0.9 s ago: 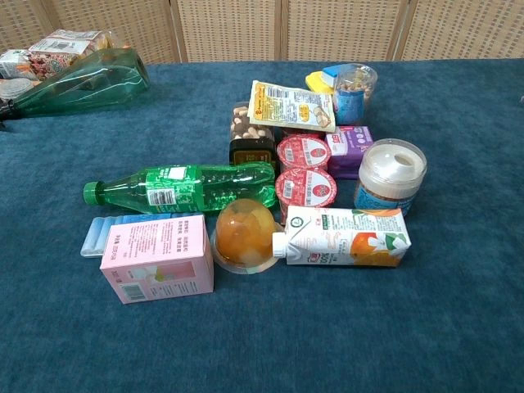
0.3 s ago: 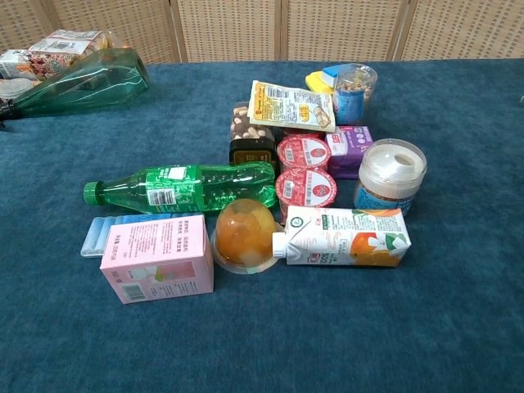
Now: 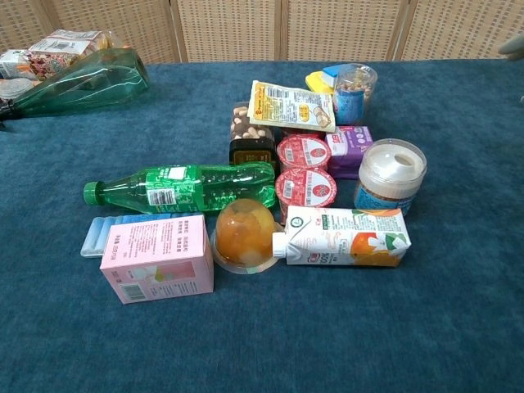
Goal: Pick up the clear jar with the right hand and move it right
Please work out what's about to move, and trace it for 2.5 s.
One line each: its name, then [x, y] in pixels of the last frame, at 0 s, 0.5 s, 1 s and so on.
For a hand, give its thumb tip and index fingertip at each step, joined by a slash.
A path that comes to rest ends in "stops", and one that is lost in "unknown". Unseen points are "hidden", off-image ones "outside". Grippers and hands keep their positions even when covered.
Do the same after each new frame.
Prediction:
clear jar with white lid and blue label: [390, 179] [390, 179] [390, 179] [396, 184] [428, 88] [447, 30]
right robot hand: [522, 128]/[499, 51] [422, 182]/[384, 102] [393, 205]/[356, 129] [399, 205]/[371, 157] [433, 101]/[410, 59] [453, 39]/[433, 0]

